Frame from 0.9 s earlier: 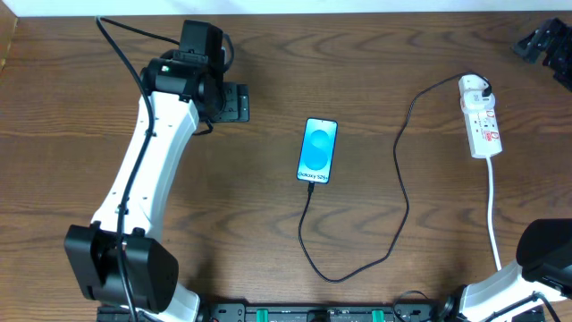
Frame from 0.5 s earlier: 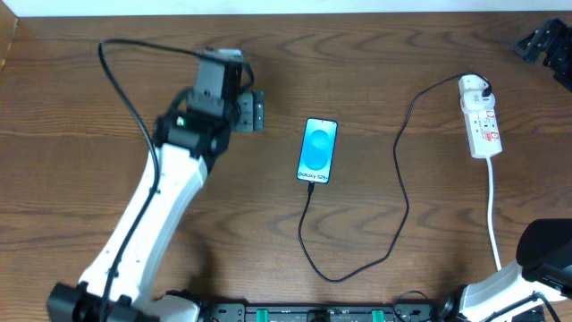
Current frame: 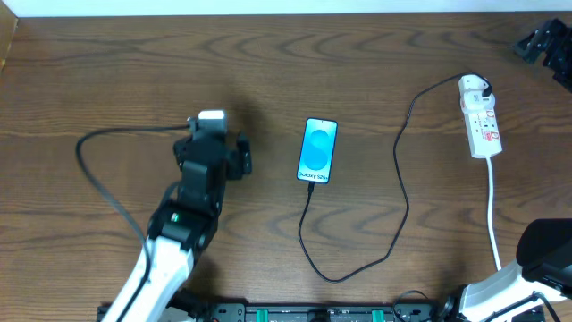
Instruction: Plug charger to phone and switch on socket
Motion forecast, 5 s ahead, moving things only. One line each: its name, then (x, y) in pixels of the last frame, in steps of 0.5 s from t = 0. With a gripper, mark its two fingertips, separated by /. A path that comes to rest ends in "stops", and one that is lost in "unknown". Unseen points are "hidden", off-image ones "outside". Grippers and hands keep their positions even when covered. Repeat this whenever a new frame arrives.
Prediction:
robot's left gripper: (199, 134)/(241, 135) (166, 163)/(211, 158) (155, 185)/(198, 178) (155, 185)/(199, 180) (161, 183)/(206, 181) stops
robot's right gripper: (515, 46)/(553, 73) (516, 46)/(554, 73) (515, 46)/(553, 73) (516, 46)/(554, 73) (517, 46)/(555, 73) (518, 46)/(555, 73) (518, 46)/(556, 73) (539, 34)/outside (466, 90)/(514, 97) (457, 153)/(502, 163) (459, 162)/(505, 173)

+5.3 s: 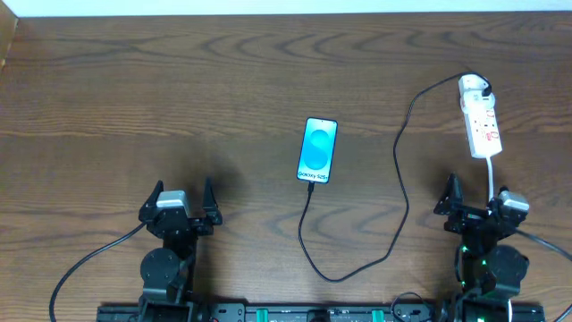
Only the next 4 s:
robot's right gripper: (454, 175)/(500, 187) (453, 176)/(503, 184) (451, 176)/(501, 184) (451, 176)/(501, 184) (432, 178)/(481, 179) stops

